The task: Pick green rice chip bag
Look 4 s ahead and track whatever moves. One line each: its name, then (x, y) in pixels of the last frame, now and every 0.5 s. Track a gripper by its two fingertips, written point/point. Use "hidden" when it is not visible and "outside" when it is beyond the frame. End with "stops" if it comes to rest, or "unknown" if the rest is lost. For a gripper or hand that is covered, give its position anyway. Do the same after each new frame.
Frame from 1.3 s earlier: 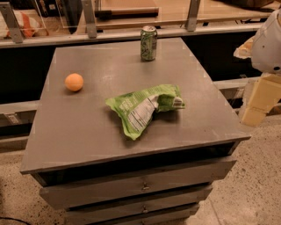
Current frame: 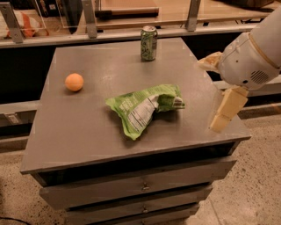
green rice chip bag: (144, 108) (144, 108) (144, 108) (144, 108) (144, 108) (141, 109) (140, 110) (141, 105) (143, 96)
robot gripper: (197, 64)/(212, 133) (175, 68)/(190, 133) (159, 69)/(173, 131) (149, 71)/(163, 128) (144, 73)/(159, 127) (140, 85)/(151, 123) (138, 91)/(148, 120) (143, 89)/(147, 114) (147, 81)/(148, 105)

